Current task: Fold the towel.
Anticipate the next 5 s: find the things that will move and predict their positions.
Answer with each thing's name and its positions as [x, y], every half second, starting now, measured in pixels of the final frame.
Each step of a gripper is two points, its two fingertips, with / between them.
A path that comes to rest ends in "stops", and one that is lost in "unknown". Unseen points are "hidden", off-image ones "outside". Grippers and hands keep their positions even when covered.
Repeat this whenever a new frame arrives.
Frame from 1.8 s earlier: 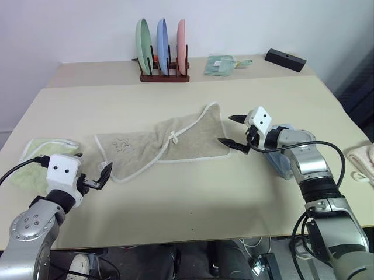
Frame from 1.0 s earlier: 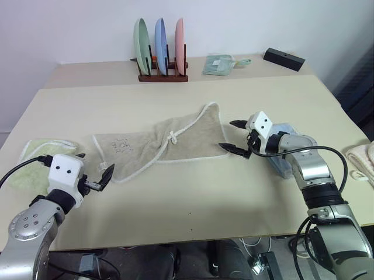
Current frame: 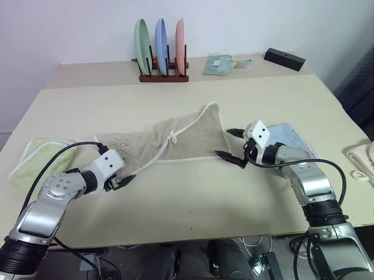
beige towel with white trim: [166, 143] [158, 149] [149, 156] [142, 164] [151, 162] [160, 162] [167, 164] [167, 156] [157, 112] [146, 55] [159, 129]
left gripper: [124, 167]/[136, 175] [105, 182]/[111, 186] [91, 200]/[93, 201] [96, 218]/[99, 219] [101, 205]/[103, 207] [105, 194]/[108, 195] [110, 185]/[113, 186] [109, 168]/[111, 170] [81, 100]/[83, 102] [50, 30]/[52, 33] [76, 146]/[80, 148]
right gripper: [226, 131]/[214, 150] [220, 117]/[212, 140] [211, 108]/[207, 133] [199, 116]/[193, 138] [210, 138]/[206, 149] [221, 148]/[219, 158] [230, 133]/[227, 152] [228, 114]/[225, 131] [232, 71]/[231, 80] [236, 25]/[237, 29] [243, 124]/[242, 129]

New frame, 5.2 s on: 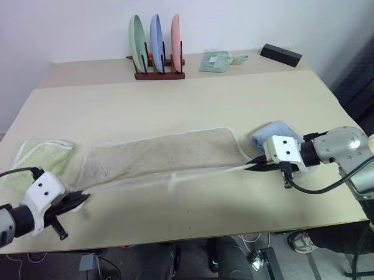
beige towel with white trim: [164, 159] [164, 156] [161, 153] [159, 152] [157, 151] [162, 151] [163, 151] [164, 151] [178, 150] [160, 152] [158, 152]
left gripper: [86, 192]/[91, 195] [88, 163]/[91, 166] [95, 152]/[99, 153] [90, 141]/[104, 144] [85, 129]/[109, 134] [120, 138]/[140, 157] [164, 155]/[178, 179] [160, 156]/[175, 179] [151, 150]/[167, 170] [147, 146]/[165, 165] [144, 149]/[162, 167]
right gripper: [246, 164]/[244, 169] [234, 137]/[233, 142] [221, 129]/[220, 134] [231, 120]/[225, 134] [240, 111]/[230, 134] [231, 152]/[221, 163] [226, 154]/[223, 156] [239, 146]/[237, 148] [250, 132]/[249, 134] [183, 143]/[182, 145] [180, 147]/[172, 155]

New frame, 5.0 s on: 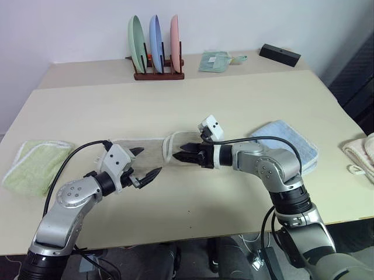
beige towel with white trim: [158, 152] [158, 152] [158, 152] [158, 152] [154, 152] [134, 148] [137, 148] [147, 151] [157, 155] stops
left gripper: [144, 149]/[162, 167] [131, 164]/[153, 177] [121, 174]/[143, 179] [111, 175]/[129, 168] [107, 151]/[111, 148] [84, 132]/[87, 130] [100, 127]/[105, 127] [123, 133]/[131, 136] [145, 138]/[157, 145] [138, 139]/[145, 141] [144, 149]/[149, 151]
right gripper: [180, 147]/[172, 155] [193, 129]/[192, 132] [179, 145]/[176, 152] [179, 125]/[172, 151] [180, 129]/[173, 155] [192, 134]/[185, 160] [200, 134]/[192, 157] [201, 135]/[195, 156] [203, 135]/[197, 155] [194, 140]/[191, 149] [180, 151]/[178, 156]

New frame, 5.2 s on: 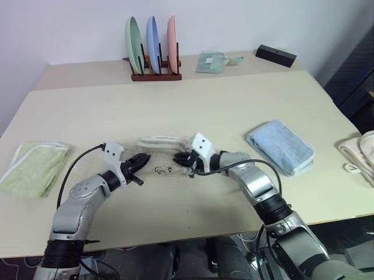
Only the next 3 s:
beige towel with white trim: [159, 155] [162, 151] [167, 145] [202, 123] [277, 128] [298, 136] [294, 134]
folded blue towel: [284, 149] [284, 149] [284, 149] [284, 149] [285, 153] [292, 157] [292, 157]
left gripper: [147, 153]/[151, 155] [140, 154]/[144, 156] [143, 156]/[147, 159] [147, 157]/[151, 161] [160, 153]/[164, 157] [165, 155]/[168, 159] [161, 154]/[164, 158]
right gripper: [174, 155]/[172, 159] [185, 141]/[180, 149] [186, 137]/[183, 142] [217, 118]/[216, 120] [292, 135]/[291, 137] [313, 146]/[312, 150] [331, 114]/[328, 119]

